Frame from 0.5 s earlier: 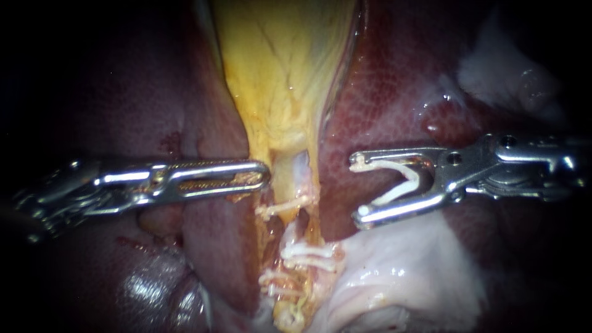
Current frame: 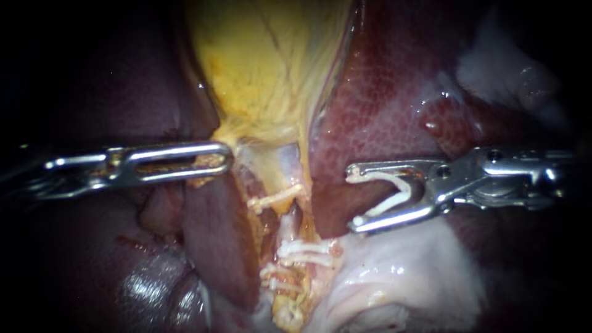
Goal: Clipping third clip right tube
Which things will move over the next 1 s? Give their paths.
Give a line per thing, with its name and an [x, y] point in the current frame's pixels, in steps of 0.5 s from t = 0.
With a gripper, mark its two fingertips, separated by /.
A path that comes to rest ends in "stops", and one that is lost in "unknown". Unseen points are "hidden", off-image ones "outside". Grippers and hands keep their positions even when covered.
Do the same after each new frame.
white surgical clip: [380, 195] [330, 215] [298, 242]
left gripper: [231, 155]/[227, 164] [199, 144]/[194, 153] [200, 140]/[196, 149]
right gripper: [348, 172]/[351, 228] [303, 194]/[303, 240] [272, 225]/[274, 270]

